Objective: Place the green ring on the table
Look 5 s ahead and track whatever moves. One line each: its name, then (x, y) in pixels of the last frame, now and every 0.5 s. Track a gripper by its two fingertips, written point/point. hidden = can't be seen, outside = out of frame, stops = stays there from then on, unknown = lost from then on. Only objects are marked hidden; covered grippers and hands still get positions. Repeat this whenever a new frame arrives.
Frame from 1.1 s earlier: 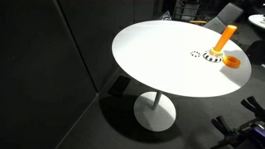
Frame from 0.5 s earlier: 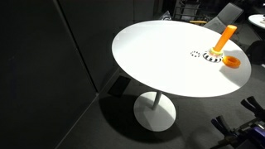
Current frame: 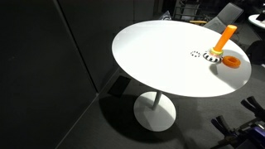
green ring: (217, 52) (217, 52) (217, 52) (217, 52) (217, 52) (217, 52) (217, 52) (217, 52) (215, 51) (215, 49) (217, 43)
gripper: outside/(259, 22) (251, 32)/(241, 35) (246, 38)/(236, 41) (240, 42)/(229, 45) (239, 43)/(228, 46) (233, 47)/(222, 50) (229, 49)/(218, 53) (225, 50)/(215, 54) (222, 51)/(212, 54) (220, 51)/(212, 53) (221, 46)/(214, 48)

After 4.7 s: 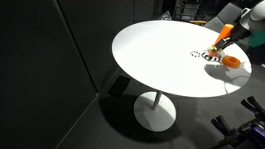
green ring: (215, 48) (218, 39) (221, 27) (223, 15) (219, 26) (214, 40) (209, 52) (204, 62) stops
orange peg with striped base: (217, 45) (215, 44) (213, 43) stops
gripper: (220, 50)/(213, 52) (223, 41)/(216, 43) (226, 29)/(218, 31) (229, 16)/(220, 17) (224, 29)/(216, 29) (220, 43)/(212, 45) (217, 52)/(208, 55) (224, 59)/(215, 62) (237, 52)/(228, 55) (246, 39)/(234, 42) (253, 32)/(239, 36)

